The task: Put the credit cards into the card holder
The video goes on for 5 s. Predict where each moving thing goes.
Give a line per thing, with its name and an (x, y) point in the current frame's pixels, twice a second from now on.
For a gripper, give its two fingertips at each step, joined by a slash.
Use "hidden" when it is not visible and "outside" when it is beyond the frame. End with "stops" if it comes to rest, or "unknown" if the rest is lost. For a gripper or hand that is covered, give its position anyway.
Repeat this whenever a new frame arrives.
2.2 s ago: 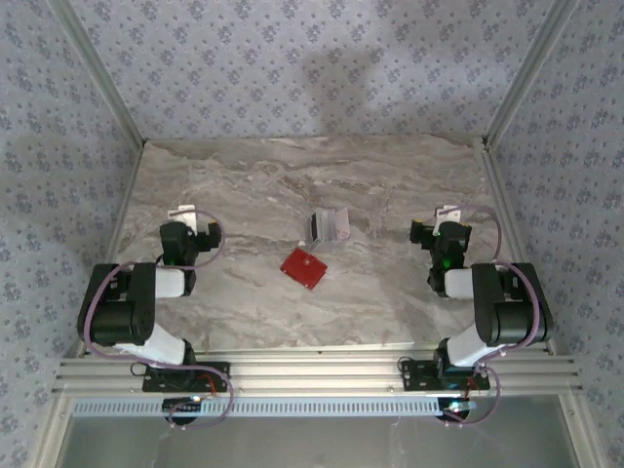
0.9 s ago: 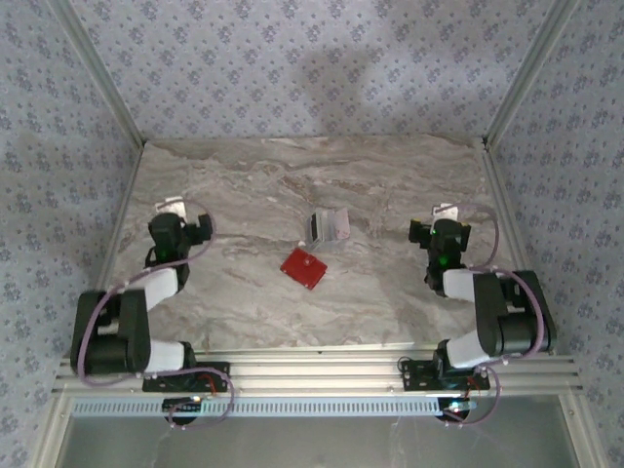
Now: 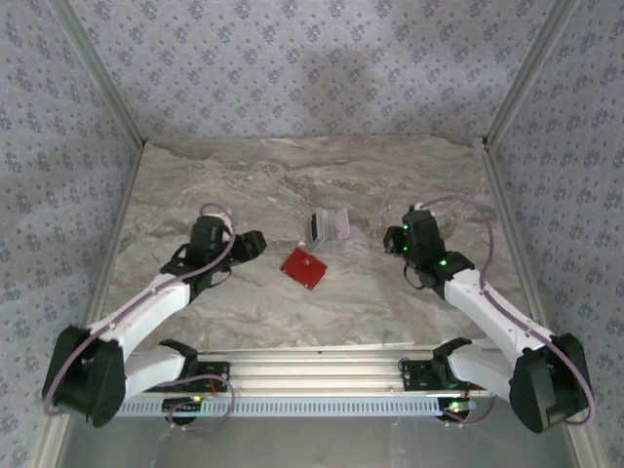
red card holder: (303, 268) (303, 268) (316, 280) (325, 288) (325, 287) (325, 286) (325, 286) (325, 285) (324, 284) (325, 282) (330, 279)
robot's left gripper: (249, 244)/(263, 238) (290, 250)/(301, 249) (306, 258)/(318, 261) (318, 271)/(331, 276) (299, 289)/(307, 290) (302, 281)/(309, 282) (300, 273)/(307, 273) (311, 267)/(312, 267) (314, 267)/(314, 267) stops
robot's right gripper: (391, 233)/(397, 236) (357, 260)/(368, 260) (353, 264)/(365, 263) (353, 260)/(368, 260) (340, 281)/(354, 279) (333, 287)/(344, 285) (336, 281)/(348, 278) (326, 283)/(336, 280) (323, 283)/(336, 279) (331, 278)/(332, 278) (353, 274)/(354, 274)

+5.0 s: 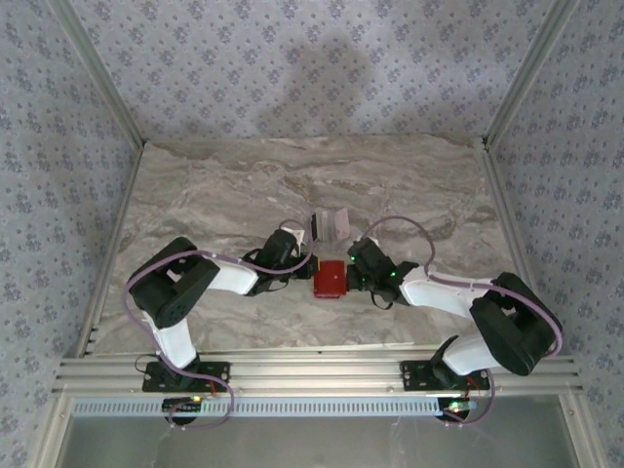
red card holder: (330, 279) (331, 278) (331, 278) (331, 278) (330, 278) (331, 277) (334, 277) (329, 278) (322, 277) (314, 281) (304, 283)
robot's left gripper: (317, 264)/(317, 264) (317, 264)/(317, 264) (317, 264)/(317, 264) (317, 264)/(317, 264) (318, 265)/(318, 265) (316, 266)/(324, 265) (317, 272)/(317, 272) (316, 273)/(316, 273) (282, 285)/(285, 284) (252, 278)/(257, 276) (249, 280)/(254, 278)
robot's right gripper: (354, 274)/(355, 274) (356, 270)/(367, 270) (328, 273)/(341, 271) (332, 275)/(348, 274) (339, 274)/(342, 274) (342, 270)/(343, 270) (337, 267)/(340, 266) (315, 270)/(323, 268) (301, 271)/(312, 268) (296, 271)/(297, 271) (288, 291)/(299, 284)

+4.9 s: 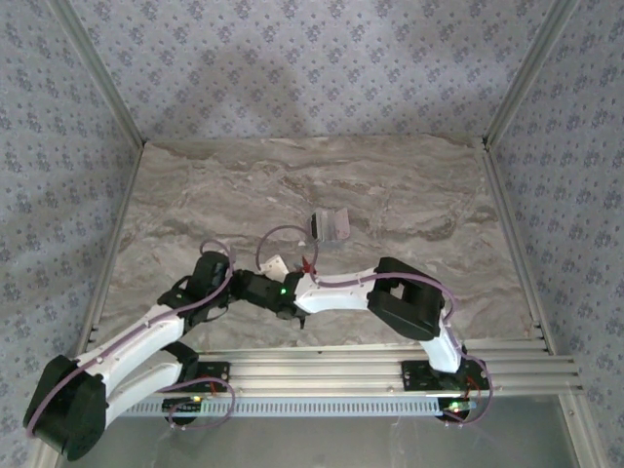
red card holder: (303, 284) (306, 280) (300, 287) (305, 289) (311, 282) (313, 271) (315, 277) (316, 288) (317, 289) (325, 286) (334, 282)
robot's left gripper: (249, 281)/(254, 279) (255, 279)/(261, 277) (280, 275)/(282, 275) (286, 279)/(288, 279) (287, 280)/(289, 280) (285, 286)/(288, 285) (297, 277)/(300, 277) (305, 267)/(308, 267) (315, 266)/(318, 266) (313, 252)/(318, 252) (310, 283)/(312, 283)
robot's right gripper: (289, 288)/(298, 282) (282, 291)/(301, 282) (287, 288)/(292, 287) (293, 291)/(298, 289) (300, 281)/(307, 279) (315, 277)/(319, 276) (314, 277)/(319, 276) (311, 297)/(316, 296) (311, 292)/(313, 292) (325, 281)/(327, 282) (329, 280)/(331, 281)

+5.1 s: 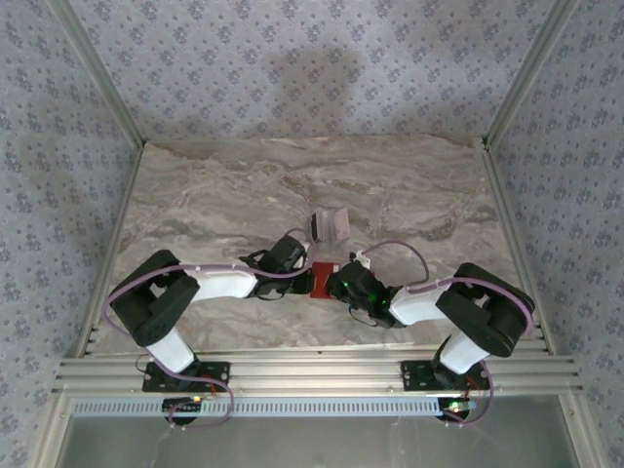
robot's right gripper: (329, 280)/(331, 281) (330, 280)/(331, 281) (330, 280)/(331, 281) (331, 272)/(343, 275) (342, 269)/(354, 270) (343, 270)/(358, 271) (347, 269)/(362, 269) (347, 267)/(361, 266) (350, 267)/(350, 267) (338, 272)/(349, 270) (326, 278)/(344, 276)

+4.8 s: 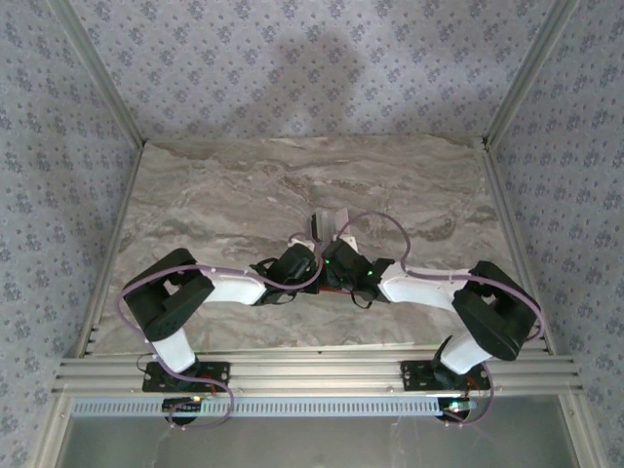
robot's left gripper: (318, 277)/(320, 277) (318, 277)/(320, 277) (318, 277)/(319, 277) (318, 277)/(319, 277) (318, 276)/(320, 276) (319, 276)/(320, 276) (318, 277)/(320, 277) (307, 281)/(311, 281) (284, 288)/(293, 287) (276, 279)/(287, 278) (285, 258)/(298, 257)
robot's right gripper: (327, 273)/(343, 271) (325, 286)/(346, 284) (326, 289)/(348, 288) (326, 290)/(348, 291) (329, 287)/(350, 290) (332, 274)/(352, 280) (327, 271)/(346, 277) (313, 269)/(333, 274) (308, 269)/(329, 273) (313, 258)/(336, 258) (339, 226)/(356, 227)

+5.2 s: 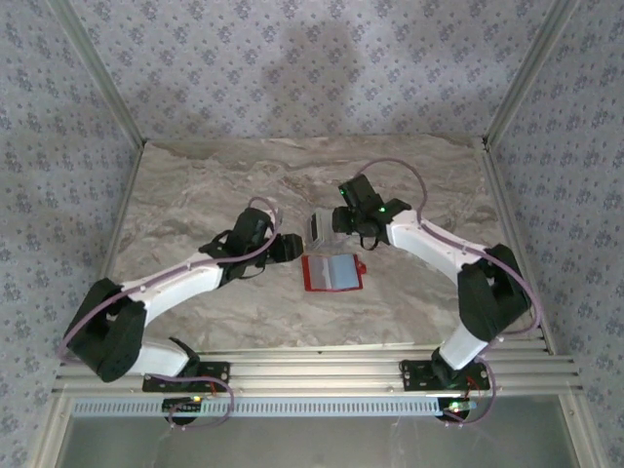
robot's left gripper: (288, 247)/(301, 245) (297, 230)/(311, 228) (296, 233)/(310, 231) (299, 231)/(313, 229) (300, 227)/(313, 225) (304, 232)/(315, 230) stops
robot's right gripper: (339, 221)/(357, 222) (341, 221)/(358, 220) (345, 221)/(358, 221) (344, 220)/(354, 219) (343, 219)/(356, 218) (338, 222)/(348, 222) (327, 223)/(338, 222) (327, 221)/(337, 221) (328, 221)/(334, 221) (327, 221)/(338, 221) (325, 223)/(340, 223)

